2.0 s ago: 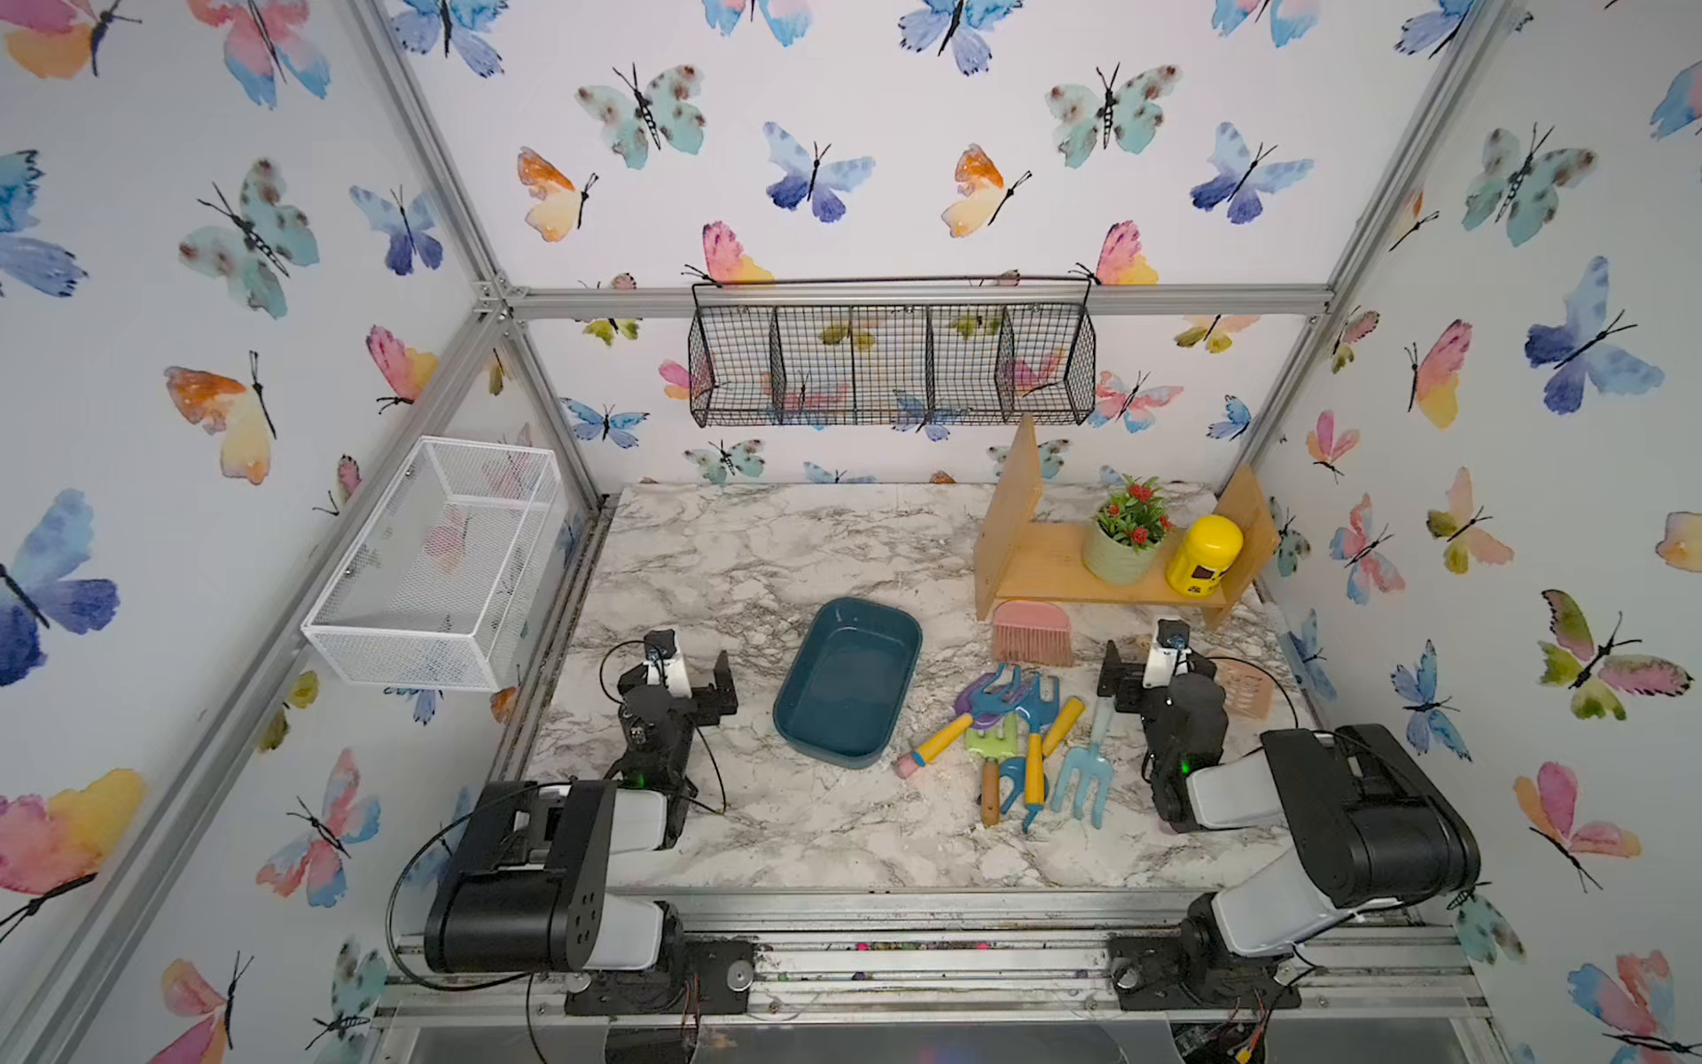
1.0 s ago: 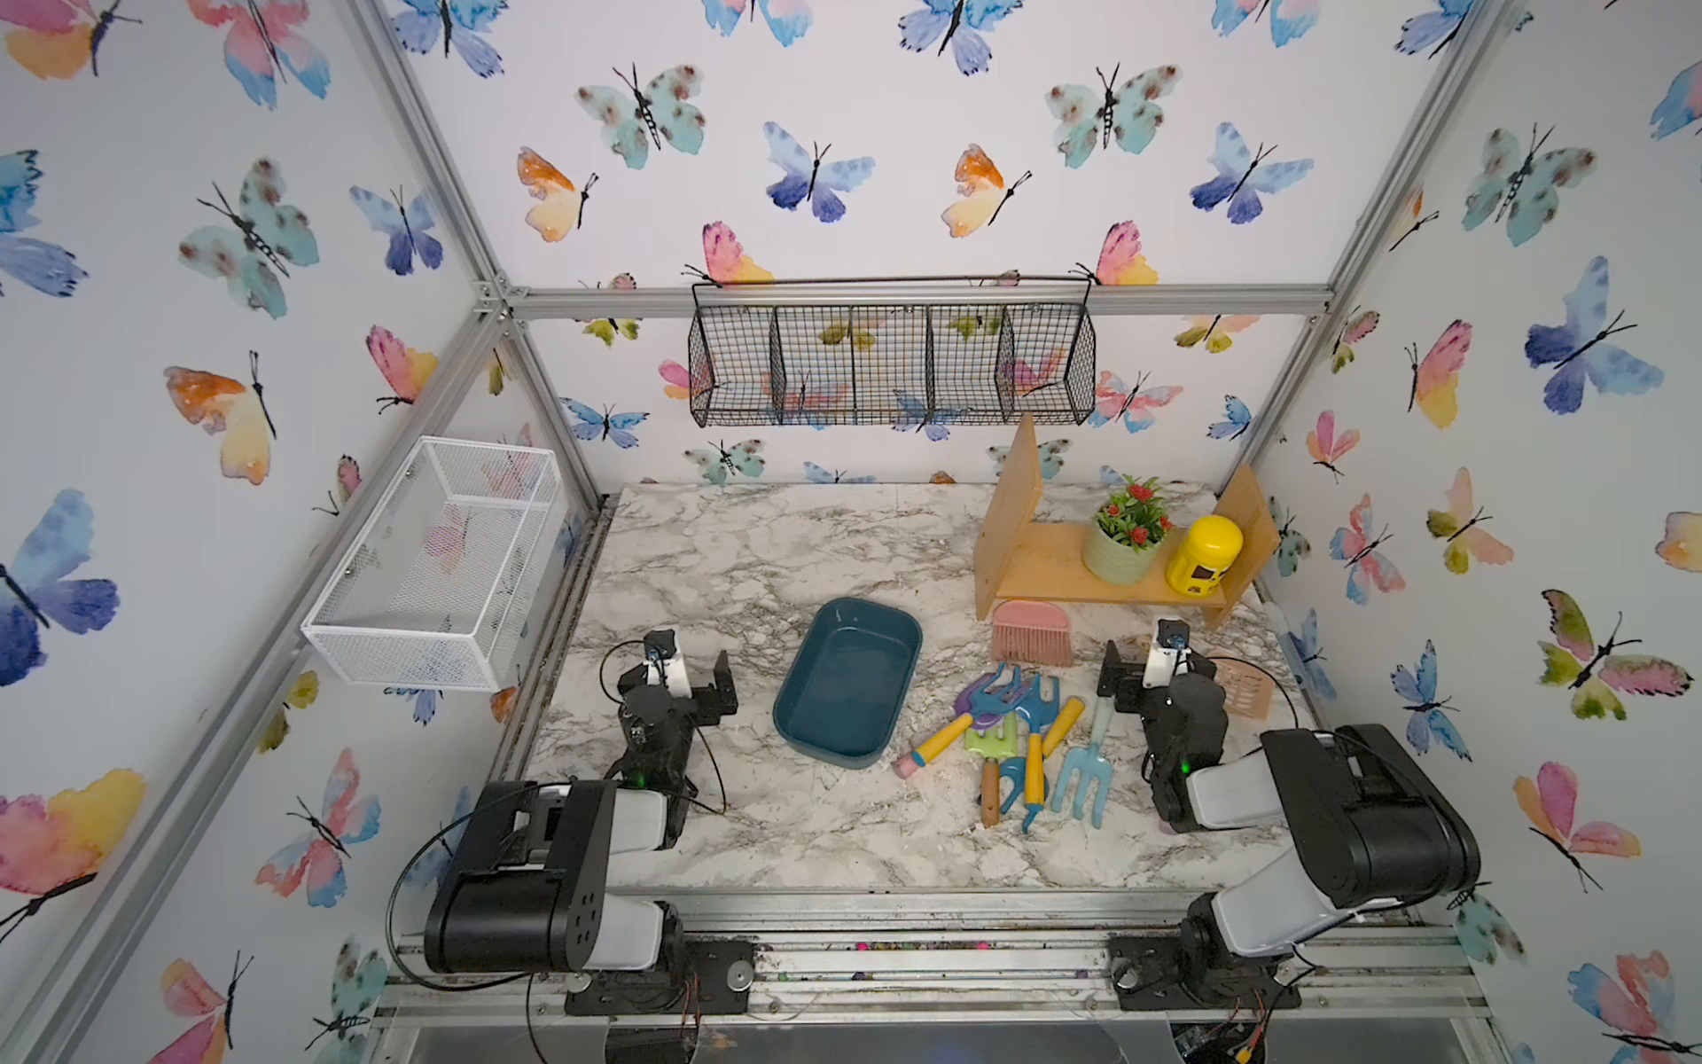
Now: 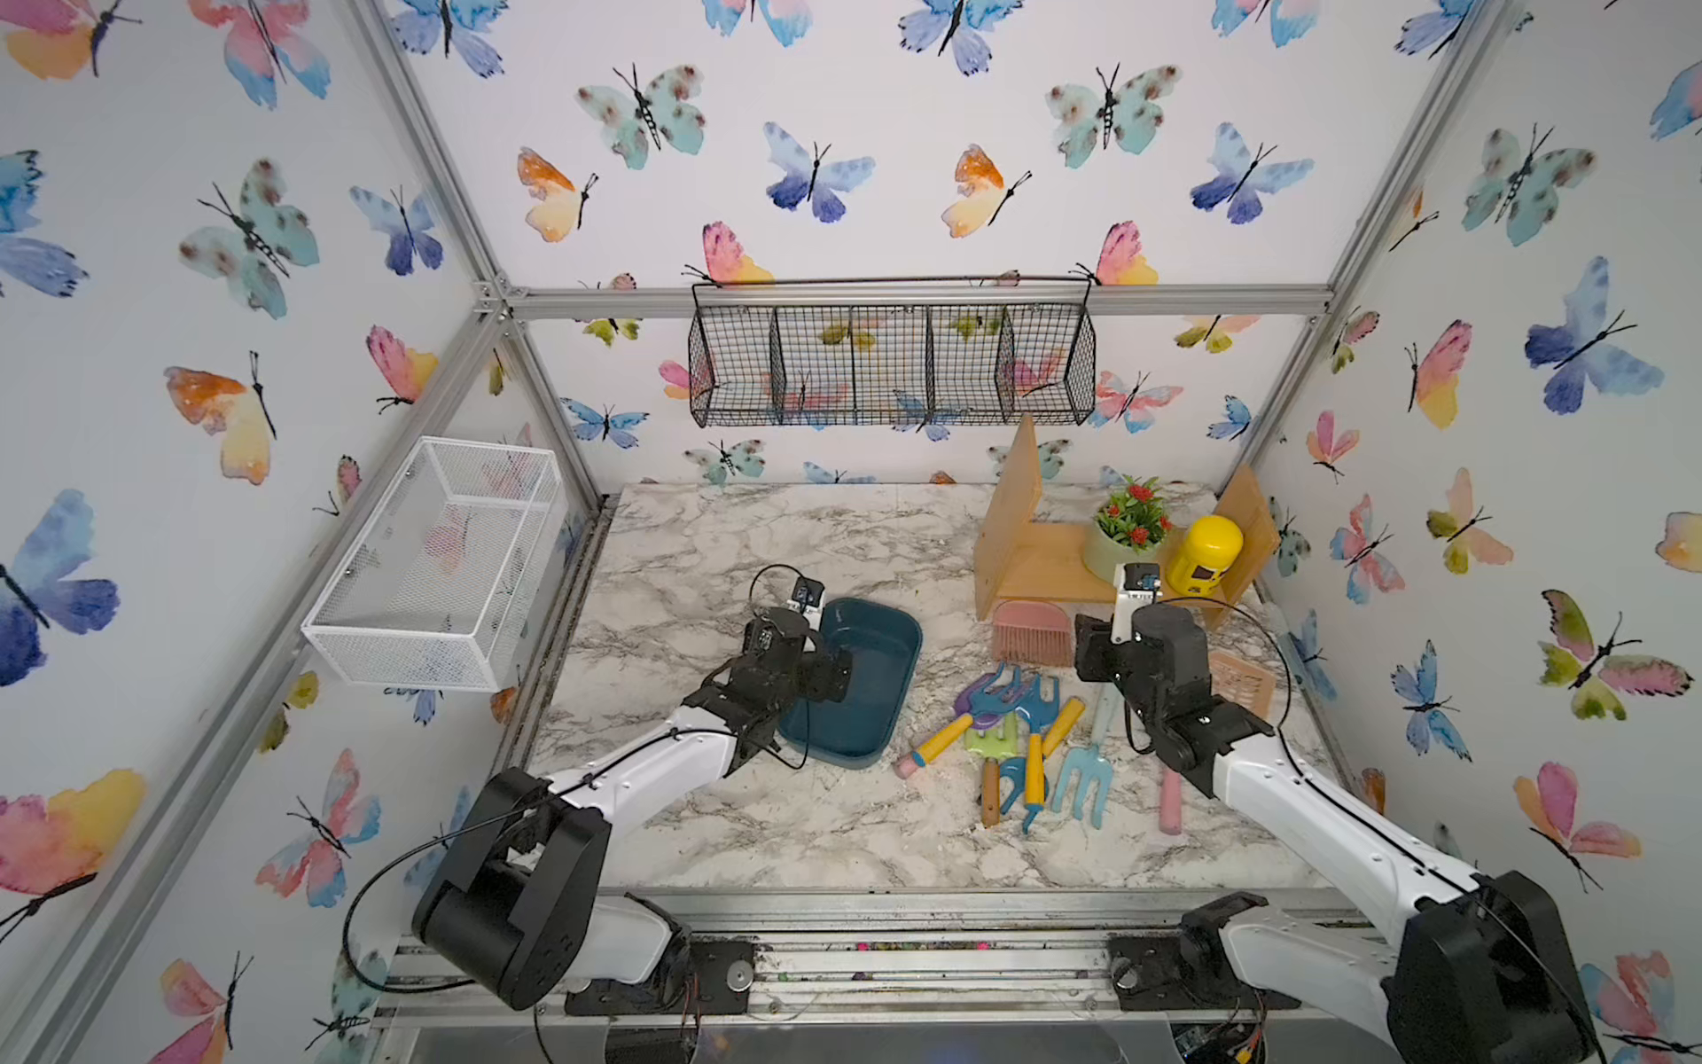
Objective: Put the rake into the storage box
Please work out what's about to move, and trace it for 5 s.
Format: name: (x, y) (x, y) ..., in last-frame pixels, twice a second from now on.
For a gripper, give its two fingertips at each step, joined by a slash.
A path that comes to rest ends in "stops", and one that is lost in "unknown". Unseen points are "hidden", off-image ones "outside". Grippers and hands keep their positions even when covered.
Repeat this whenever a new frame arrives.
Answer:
left gripper: (798, 652)/(848, 654) (787, 681)/(824, 686) (785, 677)/(804, 680) (766, 668)/(827, 670) (771, 646)/(830, 649) (771, 646)/(830, 649) (774, 646)/(832, 649) (776, 646)/(835, 649) (779, 646)/(838, 649) (784, 652)/(843, 654) (795, 657)/(851, 660)
right gripper: (1077, 617)/(1130, 620) (1058, 609)/(1112, 612) (1030, 642)/(1081, 643) (992, 670)/(1045, 670) (1011, 729)/(1056, 729) (1018, 734)/(1061, 734) (1021, 721)/(1061, 724) (960, 747)/(989, 766) (947, 771)/(979, 787) (923, 766)/(957, 782) (918, 750)/(939, 763)

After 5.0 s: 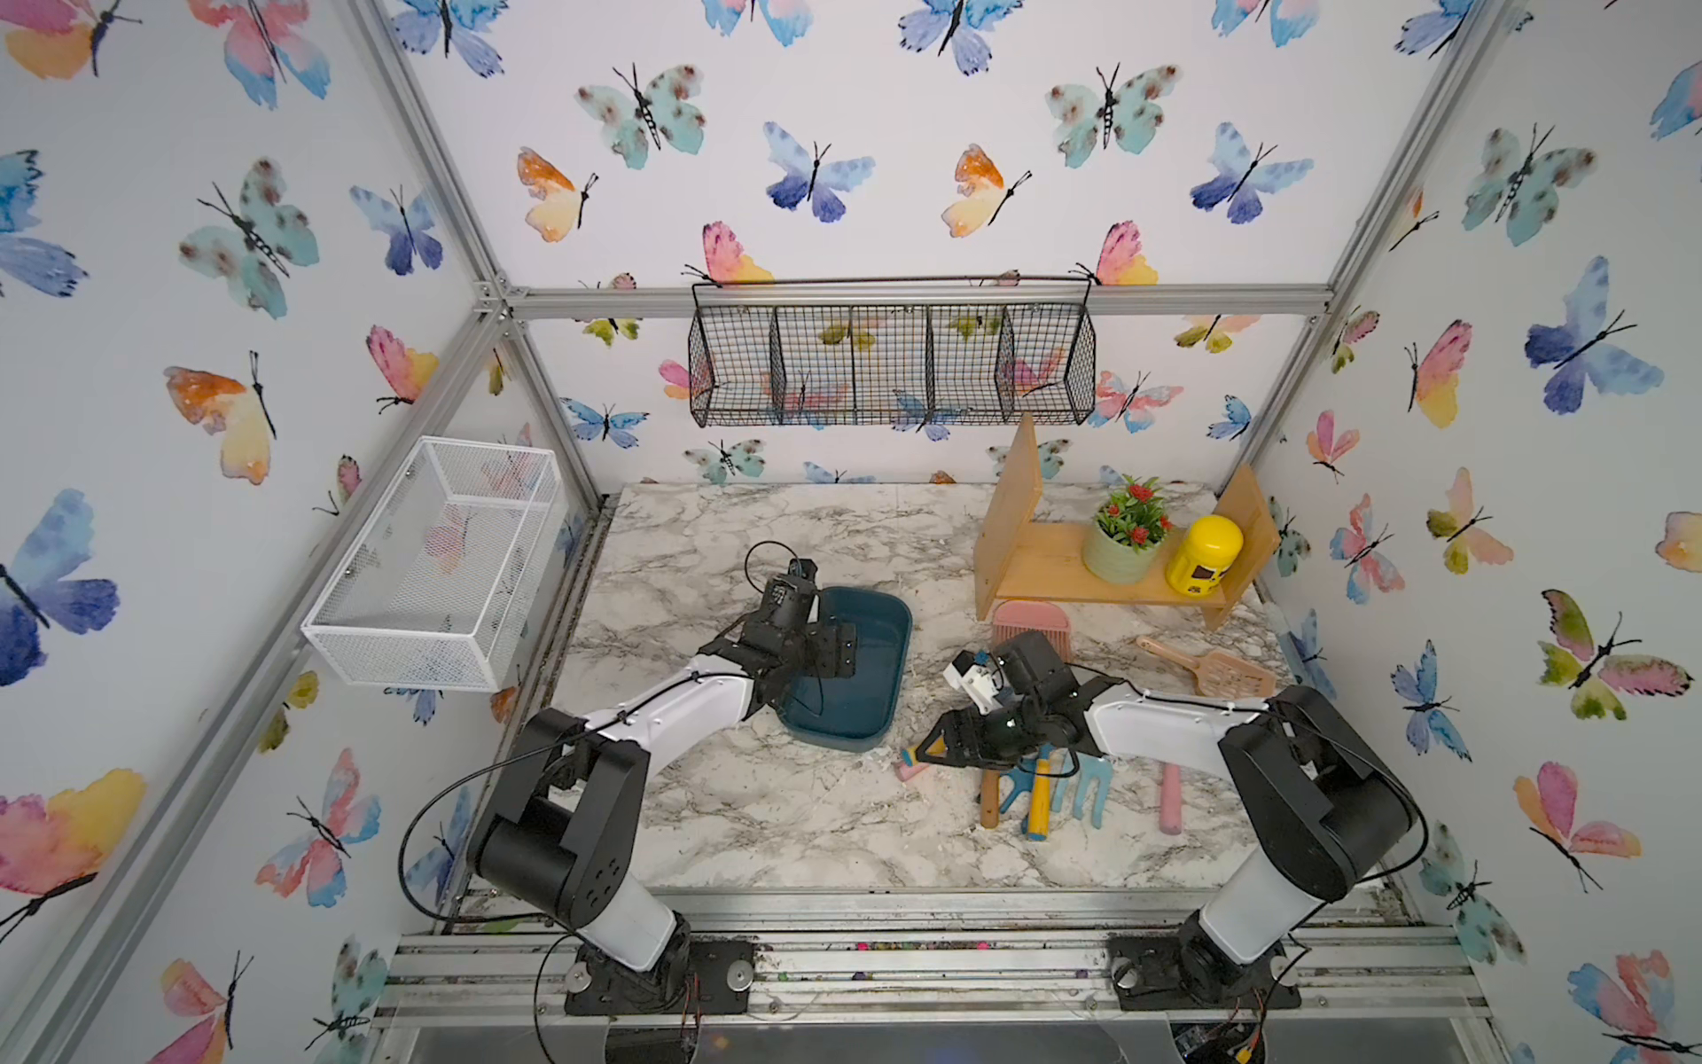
purple rake with pink handle: (1170, 761) (1170, 761) (1170, 761) (1170, 761) (1170, 761) (1168, 758) (1157, 739) (1122, 639) (1023, 604) (990, 617) (966, 620)
blue rake with yellow handle: (981, 729) (967, 690) stops
left gripper: (795, 657)/(851, 660) (798, 660)/(854, 662) (800, 660)/(856, 662) (800, 660)/(857, 663) (800, 661)/(858, 664) (800, 662)/(859, 665) (807, 657)/(864, 660) (860, 620)/(904, 627) (915, 608)/(949, 629) (923, 606)/(957, 630) (932, 611)/(967, 635)
right gripper: (918, 750)/(939, 763) (930, 692)/(950, 706) (959, 684)/(984, 701) (1049, 683)/(1092, 700) (1095, 735)/(1152, 768) (1125, 769)/(1182, 807) (1125, 765)/(1160, 790) (1085, 674)/(1108, 687) (988, 632)/(1004, 643) (960, 665)/(976, 675) (946, 673)/(960, 681)

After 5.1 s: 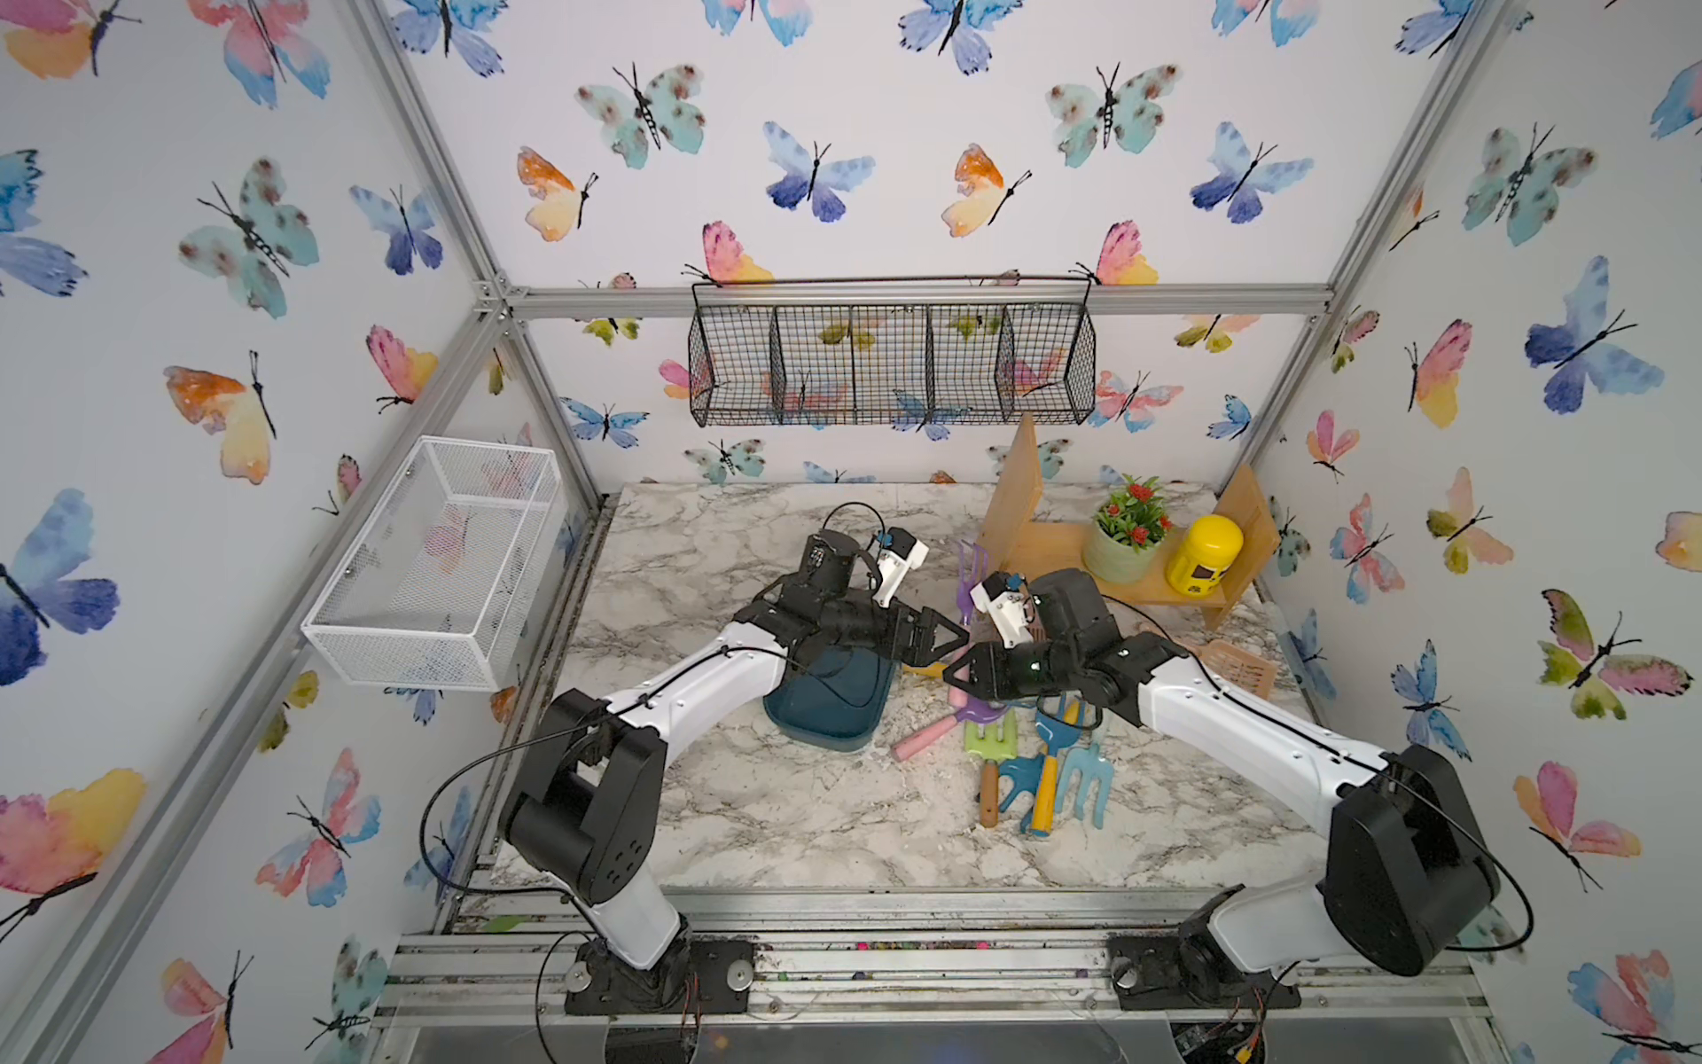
purple rake with pink handle: (963, 620) (939, 607) (922, 612) (894, 630) (841, 624) (823, 647) (836, 669) (855, 678) stops
left gripper: (933, 612)/(968, 636) (927, 603)/(959, 628) (918, 619)/(935, 631) (894, 646)/(904, 651) (835, 644)/(848, 647) (815, 665)/(831, 668) (827, 682)/(843, 685) (840, 682)/(863, 685) (819, 633)/(875, 638) (817, 637)/(873, 643) (847, 617)/(897, 625)
right gripper: (944, 673)/(957, 681) (918, 662)/(934, 673) (904, 659)/(924, 673) (907, 634)/(931, 669) (930, 625)/(954, 660) (942, 624)/(966, 658) (944, 634)/(968, 668) (952, 643)/(980, 676) (1013, 678)/(1048, 700) (1038, 741)/(1067, 752) (1040, 728)/(1062, 735)

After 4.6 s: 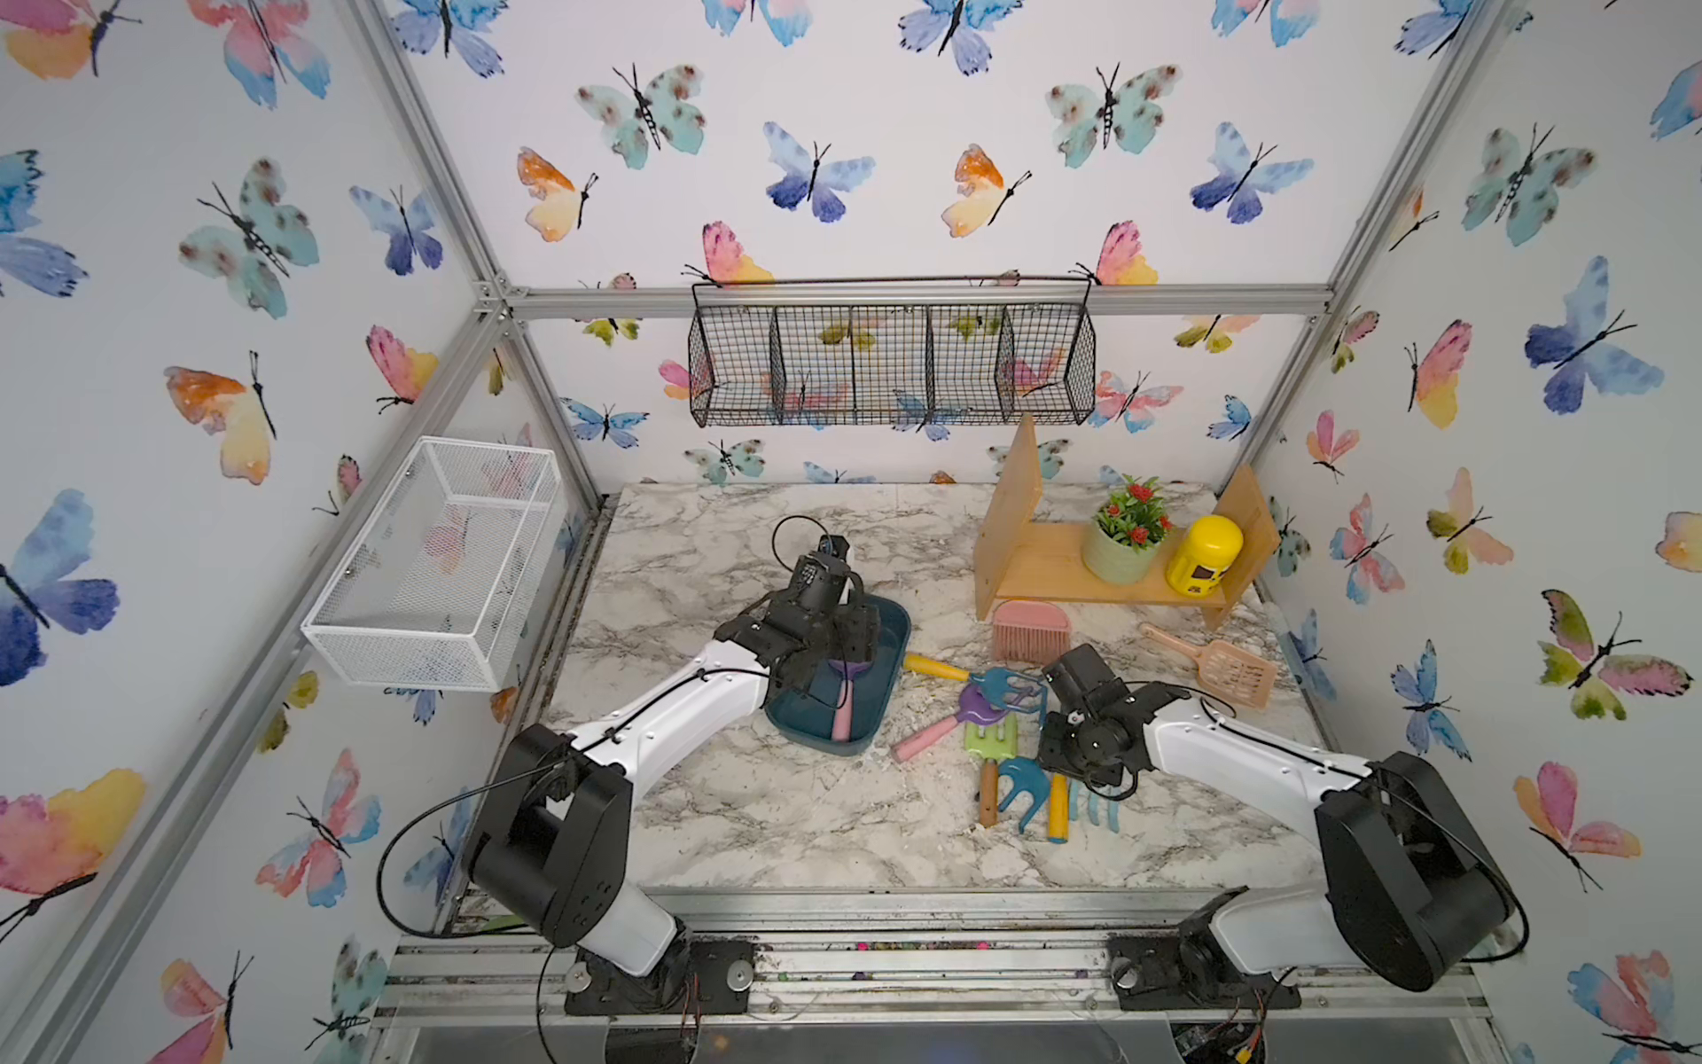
blue rake with yellow handle: (1058, 766) (1046, 720) (1023, 667) (983, 646) (948, 640) (928, 634) (908, 629) (848, 631) (833, 659) stops
left gripper: (816, 638)/(872, 644) (858, 609)/(906, 618) (905, 589)/(944, 606) (923, 596)/(960, 620) (926, 602)/(961, 627) (913, 605)/(940, 621) (901, 608)/(919, 616) (843, 617)/(857, 621) (829, 649)/(842, 653) (828, 659)/(856, 668) (833, 638)/(875, 647)
right gripper: (1045, 758)/(1072, 766) (1037, 717)/(1058, 723) (1015, 665)/(1031, 672) (971, 641)/(987, 649) (938, 633)/(955, 642) (933, 630)/(959, 648) (929, 628)/(962, 653) (936, 627)/(969, 656) (940, 629)/(972, 659) (943, 632)/(975, 661) (966, 647)/(998, 673)

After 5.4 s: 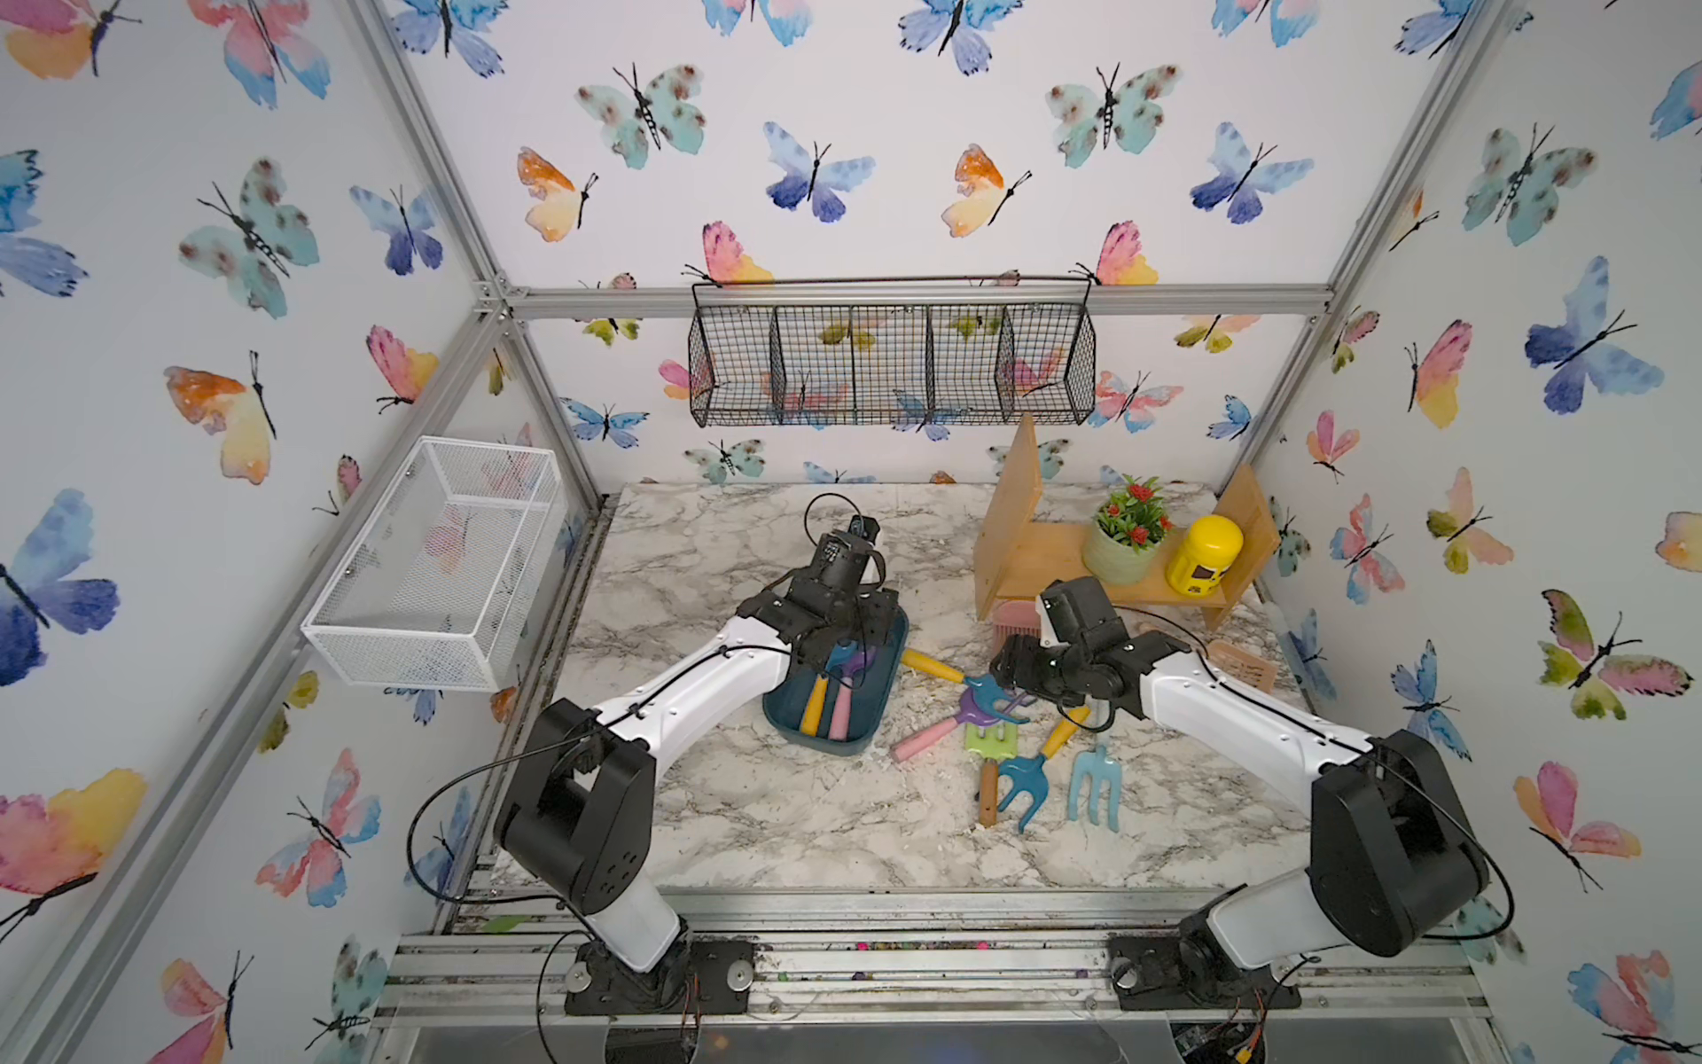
blue rake with yellow handle: (971, 684) (971, 684) (971, 684) (971, 684) (971, 684) (969, 682) (974, 667) (983, 647) (983, 628) (976, 608) (983, 636)
purple shovel with pink handle: (952, 721) (952, 721) (952, 721) (952, 721) (952, 721) (952, 721) (959, 715) (969, 706) (978, 697) (986, 687) (997, 684)
right gripper: (992, 665)/(1024, 686) (1041, 707)/(1075, 726) (1027, 681)/(1057, 704) (1010, 688)/(1041, 708) (1007, 703)/(1037, 722) (1008, 713)/(1027, 724) (1018, 699)/(1033, 707) (1031, 676)/(1045, 684) (1034, 660)/(1047, 668) (1027, 650)/(1040, 658) (1039, 666)/(1052, 674)

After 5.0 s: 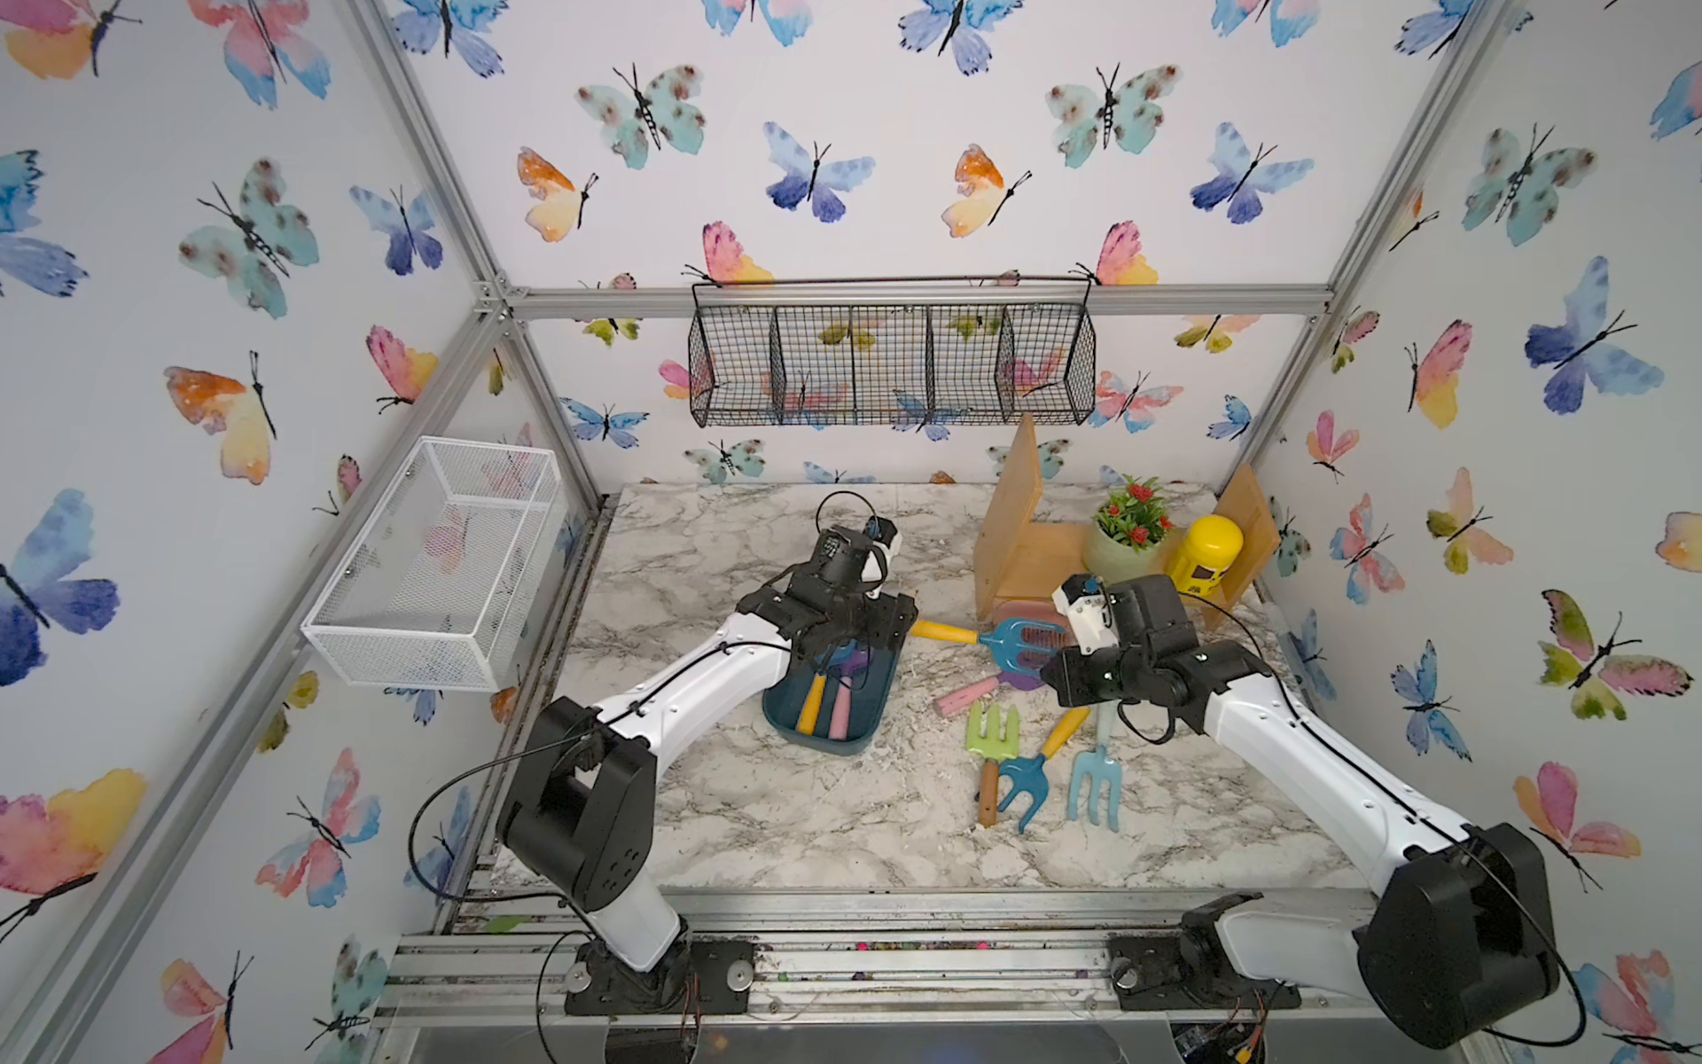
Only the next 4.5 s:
blue rake with yellow handle: (984, 638) (957, 654) (939, 644) (922, 646) (904, 646) (904, 648) (875, 632) (848, 641) (846, 654) (841, 659)
left gripper: (872, 604)/(918, 612) (870, 567)/(904, 583) (896, 620)/(920, 649) (898, 637)/(917, 661) (907, 654)/(928, 670) (905, 654)/(926, 668) (871, 642)/(891, 652) (837, 651)/(858, 659) (833, 662)/(855, 670) (824, 659)/(857, 670)
right gripper: (1040, 668)/(1053, 676) (1016, 678)/(1029, 686) (992, 660)/(1003, 668) (981, 653)/(995, 661) (968, 630)/(981, 638) (960, 619)/(987, 635) (967, 612)/(1001, 634) stops

